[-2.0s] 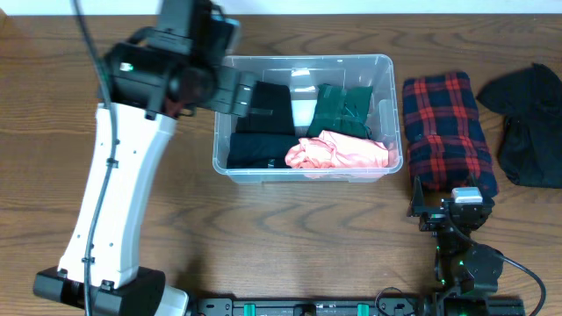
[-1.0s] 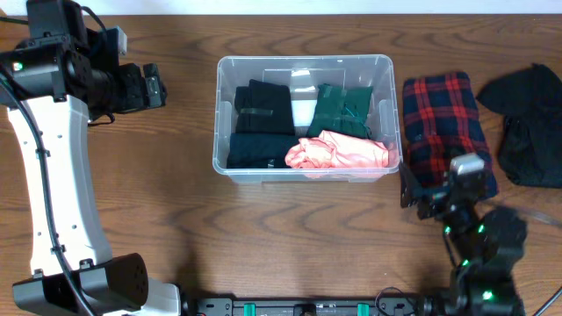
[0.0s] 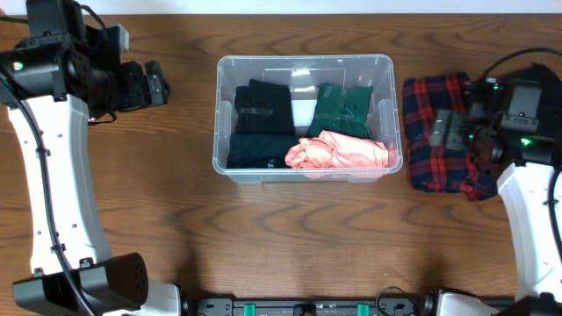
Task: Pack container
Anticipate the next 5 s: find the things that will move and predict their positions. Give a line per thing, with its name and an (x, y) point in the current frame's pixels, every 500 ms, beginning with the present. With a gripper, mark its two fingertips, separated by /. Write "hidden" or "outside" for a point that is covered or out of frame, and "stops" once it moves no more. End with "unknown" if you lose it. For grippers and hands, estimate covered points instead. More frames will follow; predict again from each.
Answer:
black garment: (530, 126) (530, 126) (530, 126) (530, 126) (529, 125) (525, 123) (517, 117) (493, 98) (469, 79) (435, 66) (362, 81)
robot's right gripper: (438, 122)/(484, 130) (491, 130)/(533, 145) (494, 129)/(535, 140) (497, 127)/(536, 136) (515, 141)/(547, 149) (537, 151)/(537, 151) (501, 130)/(501, 130) (500, 88)/(500, 88) (505, 59)/(505, 59) (431, 30)/(431, 30) (338, 44)/(338, 44)

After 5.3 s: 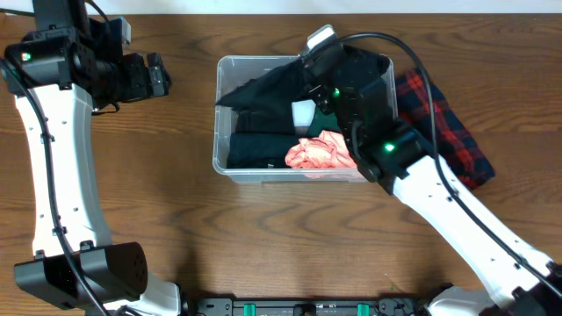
black garment: (318, 90) (324, 91) (319, 110) (313, 124) stops
robot's right gripper: (330, 52)/(330, 52) (343, 55)/(343, 55) (297, 82)/(334, 64) (281, 121)/(323, 92) (322, 137)/(358, 120) (322, 149)/(345, 139) (316, 160)/(342, 149) (309, 151)/(347, 136) (394, 95)/(441, 85) (462, 112)/(500, 113) (441, 122)/(471, 119)

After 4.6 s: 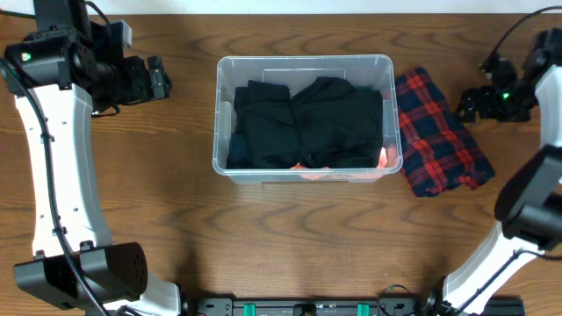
red and navy plaid shirt: (437, 135) (437, 135) (437, 135) (436, 137) (434, 94) (419, 65) (354, 92) (315, 118) (310, 135) (303, 122) (300, 115)
robot's right gripper: (456, 116)/(492, 116) (438, 123)/(467, 119) (432, 126)/(443, 125) (439, 125)/(440, 125) (475, 74)/(476, 74) (407, 44)/(408, 43) (322, 75)/(323, 73) (322, 104)/(322, 102) (316, 119)/(316, 117) (296, 114)/(300, 79) (301, 69)/(312, 54)

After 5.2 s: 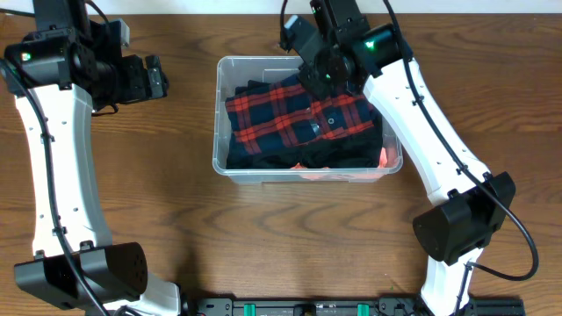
red and navy plaid shirt: (300, 114) (300, 116) (300, 115) (301, 114) (310, 110) stops
robot's left gripper: (119, 95)/(166, 84) (119, 95)/(166, 84) (119, 95)/(166, 84) (119, 95)/(166, 84) (119, 93)/(166, 82) (116, 90)/(163, 79) (73, 83)/(133, 73) (68, 89)/(131, 78) (84, 93)/(150, 97) (135, 139)/(190, 147) (151, 169)/(200, 173)
robot's right gripper: (307, 77)/(308, 75) (315, 123)/(315, 123) (318, 122)/(318, 122) (329, 125)/(329, 125) (343, 121)/(344, 121) (367, 66)/(412, 53) (439, 57)/(494, 56) stops

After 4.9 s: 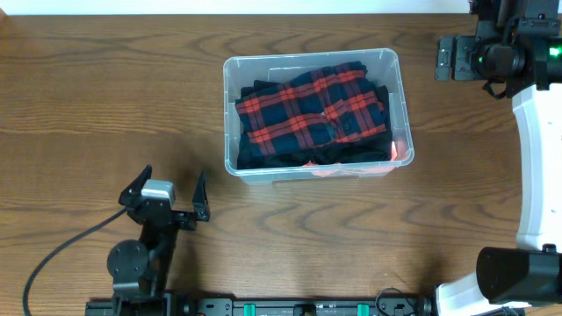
robot's left gripper: (152, 167)/(201, 171) (156, 182)/(202, 184) stops
robot's right gripper: (439, 57)/(494, 56) (439, 57)/(494, 56) (439, 57)/(494, 56) (439, 57)/(494, 56) (443, 59)/(500, 58) (455, 113)/(522, 109) (412, 160)/(466, 152) (398, 178)/(446, 170) stops

